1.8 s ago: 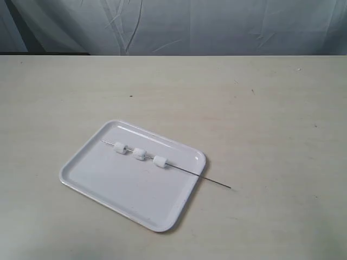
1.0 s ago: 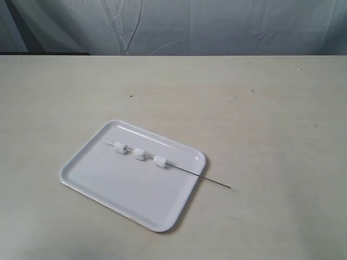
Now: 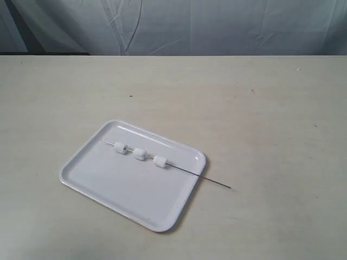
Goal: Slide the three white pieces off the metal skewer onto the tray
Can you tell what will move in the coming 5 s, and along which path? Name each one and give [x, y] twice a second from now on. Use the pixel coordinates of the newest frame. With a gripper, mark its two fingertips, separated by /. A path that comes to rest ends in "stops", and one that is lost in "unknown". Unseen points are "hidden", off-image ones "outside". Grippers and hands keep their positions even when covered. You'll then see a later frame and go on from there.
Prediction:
white marshmallow piece: [120, 148] [120, 148] [120, 148] [120, 148] [120, 148] [120, 148] [120, 148] [120, 148] [120, 148] [125, 143] [128, 140]
white marshmallow piece: [139, 154] [139, 154] [139, 154] [139, 154] [139, 154] [139, 154] [139, 154] [139, 154] [139, 154] [142, 150] [144, 148]
robot's right gripper: outside outside outside outside [263, 138]/[263, 138] [210, 161]/[210, 161] [190, 170]/[190, 170] [179, 157]/[179, 157] [175, 166]/[185, 152] [179, 177]/[187, 165] [183, 176]/[184, 175]

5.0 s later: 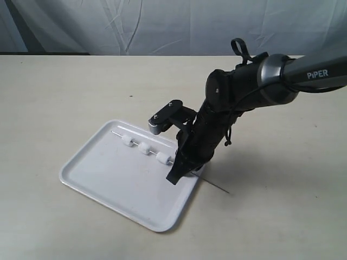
metal skewer: [170, 162] [172, 167] [158, 120] [176, 131] [166, 168] [145, 183] [133, 191] [122, 197] [121, 201] [134, 235] [161, 230]
white marshmallow piece: [128, 140] [125, 145] [111, 89] [139, 93] [131, 125] [113, 134] [104, 141] [98, 146] hidden hidden hidden
white marshmallow piece: [144, 148] [143, 153] [131, 101] [152, 106] [143, 139] [124, 149] [115, 158] [107, 165] [108, 168] hidden hidden
white marshmallow piece: [163, 158] [163, 162] [152, 115] [165, 119] hidden hidden hidden [116, 185] [116, 190] hidden hidden
robot's left gripper: outside outside [20, 130]/[20, 130] [74, 143]/[76, 141] [85, 144]/[92, 138] [94, 152]/[101, 144] [100, 155]/[108, 146] [100, 157]/[109, 145] [102, 154]/[107, 147] [100, 149]/[106, 143] [98, 150]/[106, 140]
robot's right gripper: [183, 176]/[184, 175] [184, 175]/[184, 175] [172, 133]/[173, 132] [180, 142]/[181, 142] [169, 178]/[170, 178] [148, 193]/[149, 193] [147, 207]/[148, 206] [125, 219]/[126, 219] [126, 223]/[127, 222] outside [209, 257]/[210, 256]

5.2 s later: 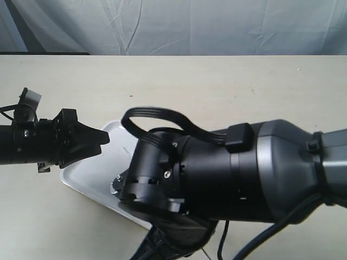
metal skewer: [175, 214] [146, 198] [124, 185] [123, 188] [126, 190] [136, 196] [183, 233] [226, 258] [230, 240] [209, 209] [179, 195]
white marshmallow piece: hidden hidden [114, 152] [112, 155] [113, 156] [117, 161] [112, 150] [106, 142] [121, 169] [128, 172] [128, 172]
robot's left gripper: [101, 149]/[109, 137] [103, 148]/[110, 136] [114, 154]/[121, 142] [117, 152]/[121, 147] [118, 152]/[121, 147] [121, 155]/[123, 152] [120, 149]/[123, 146] [107, 135]/[109, 132] [103, 140]/[114, 130] [111, 142]/[120, 130] [114, 141]/[123, 129]
robot's right gripper: [197, 238]/[198, 237] [171, 213]/[172, 213] [124, 205]/[125, 205] [128, 209]/[129, 208] [130, 209]/[131, 209] [144, 221]/[145, 220] [162, 235]/[163, 234] outside outside [226, 246]/[227, 245] [194, 222]/[195, 222]

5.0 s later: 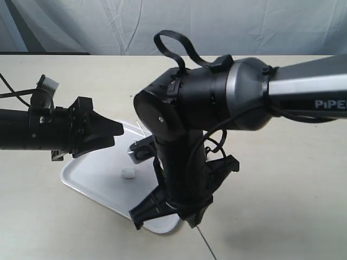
metal skewer: [179, 195] [145, 178] [138, 171] [137, 163] [137, 165] [159, 195] [207, 224] [181, 198] [164, 188] [164, 190] [169, 184]
white marshmallow piece: hidden hidden hidden hidden hidden [125, 156] [117, 155] [122, 153] stops
robot's left gripper: [114, 141]/[123, 129] [124, 147]/[134, 136] [132, 155]/[142, 144] [132, 157]/[142, 146] [136, 157]/[140, 153] [113, 143]/[117, 139] [97, 143]/[111, 128] [97, 142]/[104, 136] [99, 135]/[99, 135] stops
robot's right gripper: [194, 222]/[195, 222] [151, 201]/[152, 201] [143, 196]/[144, 195] [144, 190]/[145, 189] [148, 195]/[149, 195] [164, 224]/[165, 223] outside [187, 212]/[188, 211] [173, 203]/[174, 202] [155, 217]/[181, 199] [171, 159]/[194, 136]

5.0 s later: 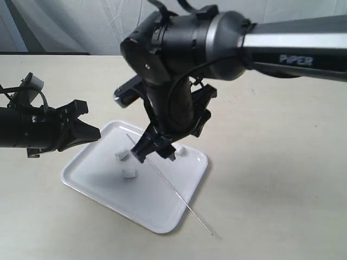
robot's left gripper: [98, 135]/[98, 135] [98, 135]/[98, 135] [92, 133]/[92, 133] [22, 61]/[22, 61] outside outside outside outside outside outside outside
robot's right gripper: [171, 159]/[194, 136] [194, 83]/[197, 81] [268, 83]/[268, 83] [320, 50]/[320, 50] outside outside outside outside outside outside outside

